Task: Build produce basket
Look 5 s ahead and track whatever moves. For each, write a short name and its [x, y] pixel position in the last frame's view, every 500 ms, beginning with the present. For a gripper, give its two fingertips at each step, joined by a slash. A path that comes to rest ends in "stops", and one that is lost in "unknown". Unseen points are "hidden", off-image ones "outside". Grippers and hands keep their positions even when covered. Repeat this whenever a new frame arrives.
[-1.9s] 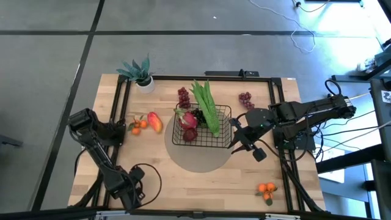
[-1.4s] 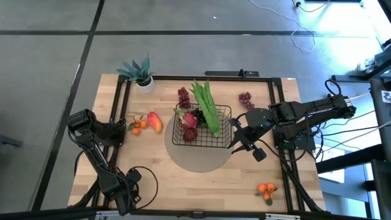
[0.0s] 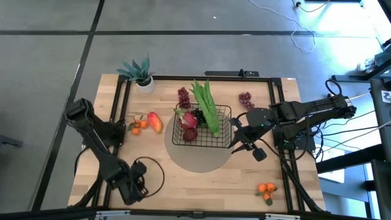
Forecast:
robot's left gripper: [134, 182]/[140, 189] [157, 152]/[162, 158] [182, 128]/[187, 133] [183, 130]/[189, 135] [182, 133]/[188, 138] [184, 134]/[190, 140] [183, 134]/[190, 140] [183, 133]/[190, 139] [181, 131]/[190, 139] [188, 125]/[196, 135] [180, 120]/[187, 132]

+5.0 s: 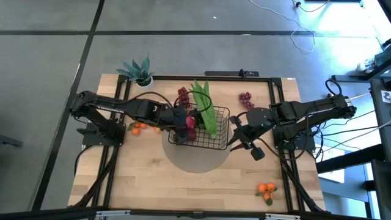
robot's left gripper: [180, 120]/[187, 132] [165, 119]/[174, 131] [148, 123]/[157, 135] [153, 128]/[160, 140] [164, 131]/[169, 143] [168, 133]/[173, 145] [154, 128]/[163, 138] [141, 123]/[153, 128] [135, 118]/[148, 122] [130, 121]/[143, 124] [130, 117]/[142, 121]
robot's right gripper: [230, 151]/[228, 147] [222, 128]/[222, 124] [222, 129]/[222, 125] [220, 130]/[220, 127] [220, 119]/[221, 116] [223, 111]/[224, 108] [224, 112]/[225, 109] [222, 121]/[222, 118] stops

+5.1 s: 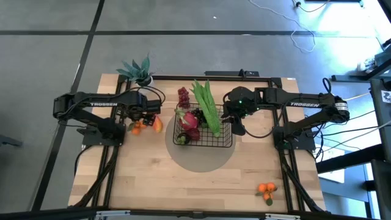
tangerine cluster with leaves: [138, 126] [138, 126] [138, 126] [138, 126] [137, 125] [146, 123] [161, 120] [179, 119] [201, 129] [206, 135] [206, 136]
robot's left gripper: [130, 117]/[142, 121] [130, 115]/[142, 119] [129, 120]/[142, 123] [133, 120]/[141, 122] [136, 121]/[138, 122] [137, 120]/[137, 120] [141, 115]/[141, 115] [180, 116]/[180, 116] [204, 127]/[204, 127] [206, 131]/[206, 131] [206, 132]/[206, 132]
robot's right gripper: [222, 122]/[222, 118] [221, 121]/[221, 118] [220, 121]/[220, 118] [220, 121]/[220, 118] [220, 121]/[220, 118] [220, 121]/[220, 118] [223, 119]/[223, 116] [224, 119]/[224, 116] [228, 126]/[227, 122] stops

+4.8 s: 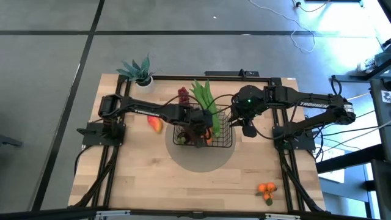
robot's left gripper: [206, 132]/[206, 132] [206, 131]/[206, 133] [205, 126]/[205, 130] [195, 114]/[196, 118] [185, 120]/[186, 124] [181, 135]/[181, 140] [180, 138]/[180, 143] stops
robot's right gripper: [230, 126]/[229, 123] [230, 126]/[229, 123] [235, 130]/[234, 126] [262, 158]/[259, 155] [267, 170]/[266, 166] [272, 185]/[270, 181] [274, 198]/[271, 195] [271, 199]/[268, 196] [271, 199]/[268, 196] [270, 196]/[270, 196] [271, 191]/[271, 191]

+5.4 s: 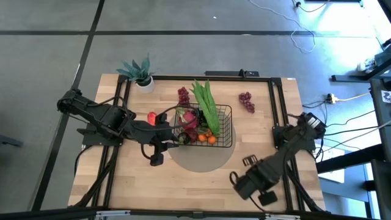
robot's left gripper: [179, 142]/[179, 146] [179, 142]/[178, 146] [179, 140]/[179, 144] [181, 134]/[181, 139] [182, 131]/[182, 135] [177, 128]/[178, 132] [156, 119]/[159, 121] [147, 122]/[151, 122] [149, 123]/[152, 122] [148, 117]/[151, 116] [149, 116]/[151, 116]
robot's right gripper: [258, 184]/[258, 184] [228, 151]/[228, 151] [222, 128]/[222, 128] [205, 134]/[205, 134] [207, 134]/[207, 134] [207, 135]/[205, 131] [208, 130]/[206, 125] [221, 127]/[218, 123] [226, 121]/[224, 116] [223, 116]/[221, 112] [218, 115]/[216, 110]

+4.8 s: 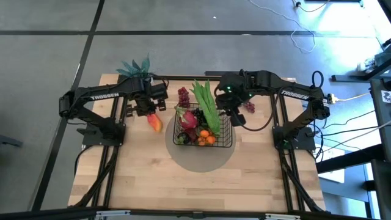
red and yellow mango: [155, 122] [155, 122] [155, 122] [155, 122] [155, 122] [155, 122] [154, 122] [154, 122] [154, 123] [155, 122] [169, 117]
robot's left gripper: [148, 115]/[151, 115] [149, 116]/[151, 115] [148, 117]/[153, 114] [146, 118]/[157, 112] [149, 124]/[160, 117] [150, 125]/[159, 118] [151, 125]/[158, 119] [150, 122]/[158, 121] [150, 123]/[159, 123] [149, 123]/[158, 124] [163, 112]/[170, 117]

